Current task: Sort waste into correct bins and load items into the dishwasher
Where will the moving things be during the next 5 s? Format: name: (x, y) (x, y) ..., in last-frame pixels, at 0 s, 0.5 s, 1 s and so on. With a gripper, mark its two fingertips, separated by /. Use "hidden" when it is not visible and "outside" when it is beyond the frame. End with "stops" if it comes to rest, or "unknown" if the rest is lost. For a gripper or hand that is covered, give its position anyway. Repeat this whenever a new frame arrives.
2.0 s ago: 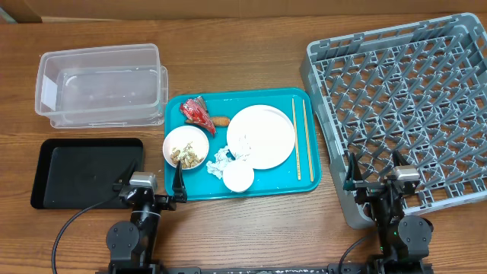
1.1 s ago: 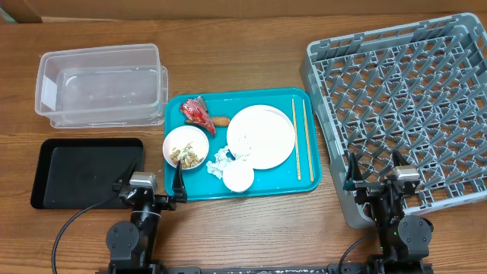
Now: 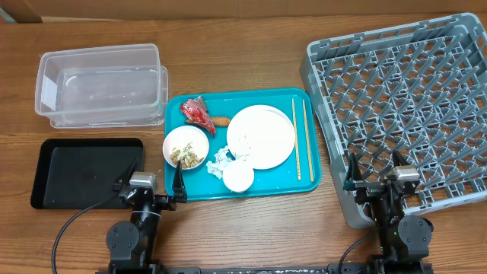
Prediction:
white cup: (238, 176) (238, 176) (238, 176) (238, 176) (238, 176) (236, 176) (234, 175) (246, 160) (286, 114) (291, 120) (297, 126)
robot's left gripper: (138, 159)/(179, 162) (138, 159)/(179, 162) (137, 165)/(177, 167) (128, 157)/(172, 158) (144, 148)/(185, 151) (183, 150)/(219, 157) (212, 170)/(228, 175) (230, 164)/(230, 164) (277, 109)/(277, 109) (281, 114)/(281, 114) (292, 124)/(292, 124)
robot's right gripper: (352, 154)/(393, 152) (352, 154)/(393, 152) (351, 155)/(391, 153) (355, 149)/(397, 148) (345, 150)/(384, 150) (342, 150)/(380, 149) (342, 150)/(379, 149) (348, 148)/(388, 149) (322, 134)/(353, 122) (301, 155)/(305, 121) (303, 154)/(304, 123)

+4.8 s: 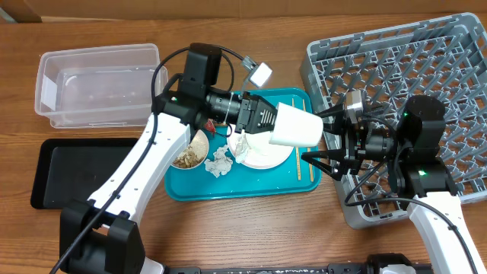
white cup: (297, 126) (298, 126) (297, 127) (359, 106) (414, 96) (437, 115) (460, 133) (473, 144) (471, 145) (469, 146) (466, 148)
robot's left gripper: (290, 122)/(290, 123) (292, 124)/(292, 124) (290, 122)/(293, 127) (228, 124)/(255, 124) (156, 121)/(195, 118) (154, 124)/(193, 120) stops
robot's right gripper: (302, 155)/(304, 121) (303, 148)/(305, 120) (304, 144)/(305, 121) (323, 122)/(339, 119) (446, 102)/(472, 116) (470, 133)/outside (478, 130)/outside (478, 133)/outside (475, 128)/outside (434, 96)/(456, 121) (305, 105)/(334, 104)

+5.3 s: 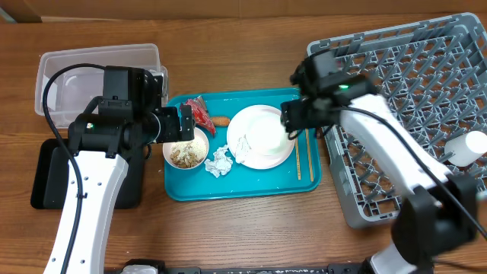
empty white bowl: (269, 134) (269, 134) (284, 117) (333, 34) hidden hidden (462, 74) hidden hidden hidden hidden
robot's left gripper: (155, 126)/(194, 122) (155, 126)/(194, 122) (155, 126)/(194, 122) (155, 125)/(194, 121) (155, 122)/(194, 118) (153, 120)/(193, 116) (153, 120)/(193, 116) (153, 121)/(192, 117) (154, 121)/(194, 117) (216, 128)/(251, 136) (237, 141)/(261, 150)
robot's right gripper: (283, 124)/(308, 120) (291, 136)/(294, 136) (303, 123)/(303, 123) (411, 32)/(412, 32) outside outside (457, 82)/(479, 87) (426, 64)/(464, 73) (353, 84)/(384, 92) (341, 99)/(373, 106) (341, 99)/(373, 106)

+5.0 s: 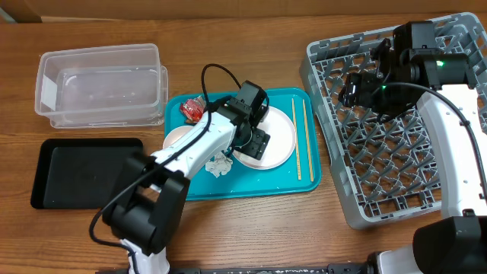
red wrapper: (197, 114) (197, 114) (197, 114) (197, 114) (197, 114) (197, 114) (197, 114) (202, 115) (208, 108) (169, 62) (115, 79)
robot's left gripper: (237, 141)/(261, 150) (242, 150)/(242, 150) (178, 89)/(179, 89) (116, 81)/(144, 71) (180, 104)/(208, 99) (196, 117)/(223, 115) (200, 126)/(221, 124) (202, 125)/(216, 124) (209, 124)/(209, 124) (167, 84)/(167, 84) (104, 88)/(130, 76)

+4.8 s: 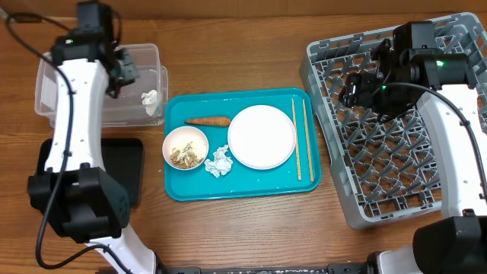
red wrapper: (115, 79) hidden (113, 100) (113, 100) (113, 100) (113, 100) (113, 100) hidden hidden (113, 100) (113, 100)
large crumpled napkin: (219, 161) (219, 161) (219, 161) (219, 161) (219, 170) hidden (135, 90) hidden (135, 90) stops
robot's left gripper: (111, 84)/(126, 78) (149, 104)/(176, 97) (209, 153)/(237, 160) (214, 160)/(240, 170) (219, 173)/(220, 174) (173, 82)/(173, 82) (108, 72)/(140, 63) (144, 113)/(174, 106) (127, 137)/(163, 128) (131, 168)/(167, 159) (132, 169)/(168, 160)
robot's right gripper: (341, 99)/(373, 106) (341, 100)/(373, 106) (341, 100)/(373, 106) (341, 100)/(373, 107) (341, 100)/(373, 107) (343, 101)/(375, 107) (343, 100)/(375, 107) (341, 102)/(374, 108) (300, 118)/(332, 118) (283, 133)/(311, 133) (277, 140)/(304, 141)

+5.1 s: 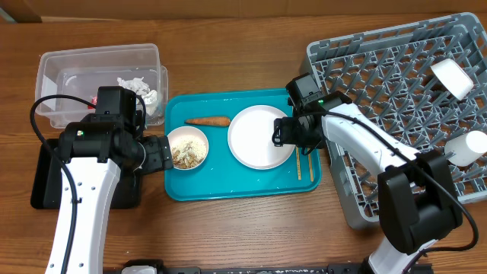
white plate: (262, 137) (262, 137) (261, 137) (261, 137) (256, 136) (250, 148) (272, 113) (342, 9) (400, 21) (454, 32) (452, 31)
robot's left gripper: (132, 169)/(168, 160) (133, 169)/(168, 159) (133, 169)/(168, 159) (133, 170)/(168, 160) (133, 170)/(168, 160) (133, 170)/(168, 160) (133, 169)/(168, 160) (133, 166)/(168, 157) (133, 161)/(169, 151) stops
robot's right gripper: (277, 141)/(304, 142) (273, 142)/(300, 143) (272, 144)/(298, 145) (270, 148)/(297, 149) (278, 152)/(289, 152) (286, 148)/(286, 148) (312, 110)/(312, 110) (406, 28)/(407, 29) outside (468, 55)/(469, 55) (464, 50)/(464, 51)

